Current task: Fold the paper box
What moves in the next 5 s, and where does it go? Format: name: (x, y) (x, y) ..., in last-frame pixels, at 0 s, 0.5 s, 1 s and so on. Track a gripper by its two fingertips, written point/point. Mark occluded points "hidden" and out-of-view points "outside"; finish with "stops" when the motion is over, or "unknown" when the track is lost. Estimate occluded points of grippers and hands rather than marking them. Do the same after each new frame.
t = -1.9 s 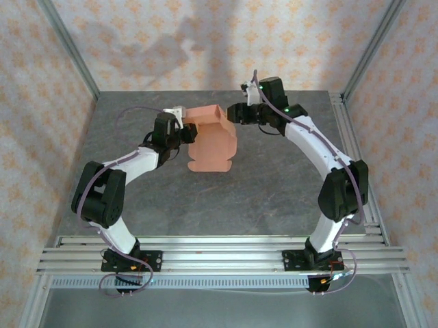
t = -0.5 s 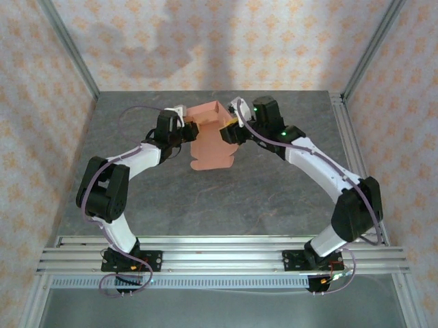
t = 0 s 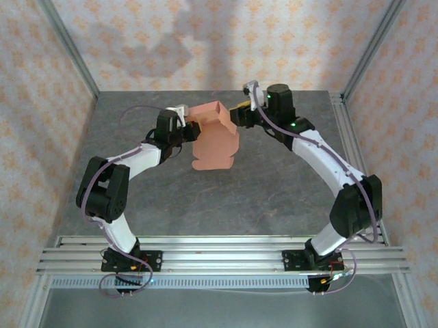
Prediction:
robot's right gripper: (229, 112)/(238, 108) (218, 120)/(225, 114) (217, 117)/(224, 111) (220, 111)/(224, 108) (222, 107)/(225, 105) (224, 106)/(227, 104) (226, 102)/(226, 102) (223, 100)/(224, 99) (217, 105)/(224, 100) (221, 114)/(238, 103) (223, 128)/(236, 114)

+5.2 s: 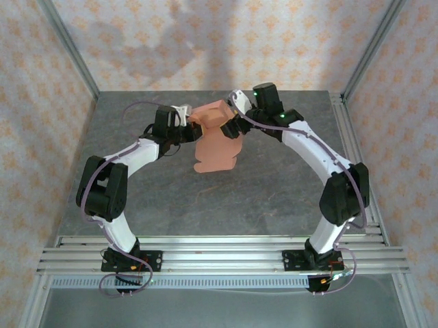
pink paper box: (216, 136) (214, 136) (213, 137) (211, 138) (214, 138) (200, 150) (184, 163) (179, 169) (179, 175) stops
robot's left gripper: (202, 129)/(202, 129) (203, 130)/(203, 130) (202, 130)/(203, 130) (202, 130)/(202, 130) (201, 132)/(201, 132) (192, 138)/(193, 138) (170, 157)/(170, 157) (162, 168)/(162, 168) (153, 174)/(168, 179) (133, 152)/(160, 159) (94, 162)/(126, 159)
robot's right gripper: (222, 127)/(235, 113) (222, 119)/(230, 110) (220, 121)/(226, 114) (217, 124)/(223, 116) (215, 129)/(231, 111) (229, 123)/(250, 109) (224, 129)/(245, 119) (222, 132)/(241, 124) (220, 133)/(239, 126) (208, 139)/(226, 129) (187, 148)/(203, 132)

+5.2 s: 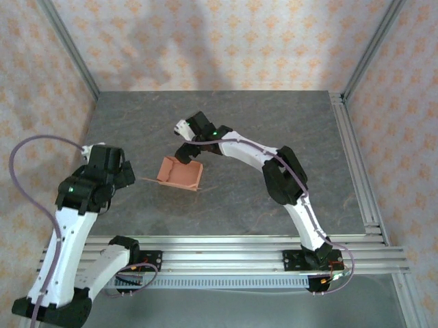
pink paper box: (179, 174) (180, 171) (195, 148) (203, 144) (205, 143) (209, 139) (212, 137) (214, 136) (214, 136) (214, 133) (215, 125)
robot's left gripper: (91, 179)/(122, 170) (92, 180)/(123, 169) (112, 171)/(140, 162) (125, 167)/(152, 159) (138, 177)/(159, 168) (142, 176)/(162, 167) (146, 178)/(166, 170) (147, 177)/(168, 169) (149, 177)/(168, 169) (150, 176)/(169, 167) (161, 170)/(175, 160)
robot's right gripper: (180, 155)/(194, 138) (181, 159)/(195, 143) (218, 148)/(238, 139) (225, 139)/(239, 132) (221, 138)/(228, 133) (229, 147)/(232, 145) (232, 148)/(241, 144) (231, 137)/(239, 134) (232, 142)/(235, 141) (234, 143)/(235, 142) (231, 122)/(232, 122)

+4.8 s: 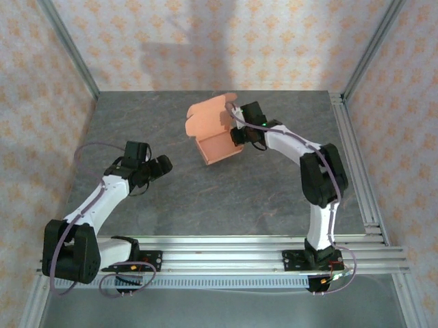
pink paper box: (215, 129) (214, 118) (209, 123) (206, 123) (207, 126) (214, 132) (221, 144) stops
robot's left gripper: (149, 175)/(167, 165) (184, 154)/(195, 147) (200, 136)/(208, 132) (200, 136)/(208, 131) (194, 141)/(203, 134) (170, 159)/(180, 151) (160, 153)/(172, 145) (157, 154)/(170, 146) (158, 151)/(173, 144) (176, 127)/(188, 132) (192, 122)/(196, 129)
robot's right gripper: (234, 136)/(235, 135) (226, 119)/(228, 119) (215, 127)/(216, 126) (212, 124)/(214, 123) (217, 125)/(217, 125) (232, 128)/(232, 127) (240, 152)/(240, 152) (240, 154)/(242, 153) (237, 149)/(254, 147) (241, 143)/(258, 138) (243, 142)/(261, 135)

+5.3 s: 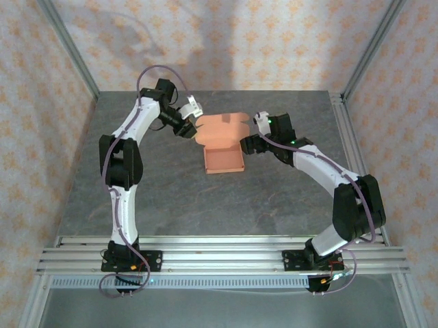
robot's left gripper: (195, 130)/(197, 134) (200, 128)/(201, 131) (202, 131)/(202, 132) (194, 127)/(196, 131) (195, 126)/(198, 133) (201, 122)/(203, 130) (203, 126)/(205, 132) (201, 130)/(202, 132) stops

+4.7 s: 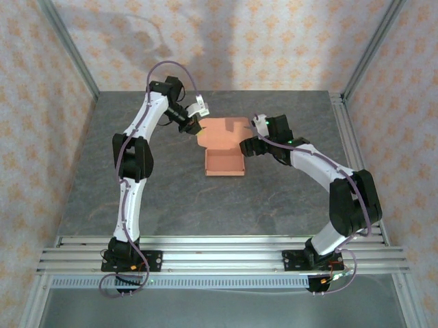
pink paper box: (224, 145) (225, 147) (225, 148) (225, 148) (225, 145) (231, 141) (236, 138) (239, 138) (240, 141) (237, 144) (236, 144)
robot's left gripper: (202, 132)/(202, 132) (203, 134)/(203, 135) (203, 135)/(203, 135) (203, 135)/(203, 135) (204, 132)/(204, 132) (213, 129)/(213, 129) (220, 122)/(221, 122) (222, 125)/(223, 125) (222, 128)/(222, 128) (220, 133)/(220, 133) (215, 146)/(216, 146)
robot's right gripper: (244, 145)/(261, 139) (251, 127)/(265, 121) (248, 134)/(253, 128) (247, 136)/(248, 136) (247, 134)/(247, 134) (254, 130)/(254, 130) (256, 129)/(256, 129) (257, 131)/(257, 131) (257, 135)/(257, 135) (254, 140)/(254, 140) (243, 149)/(254, 149)

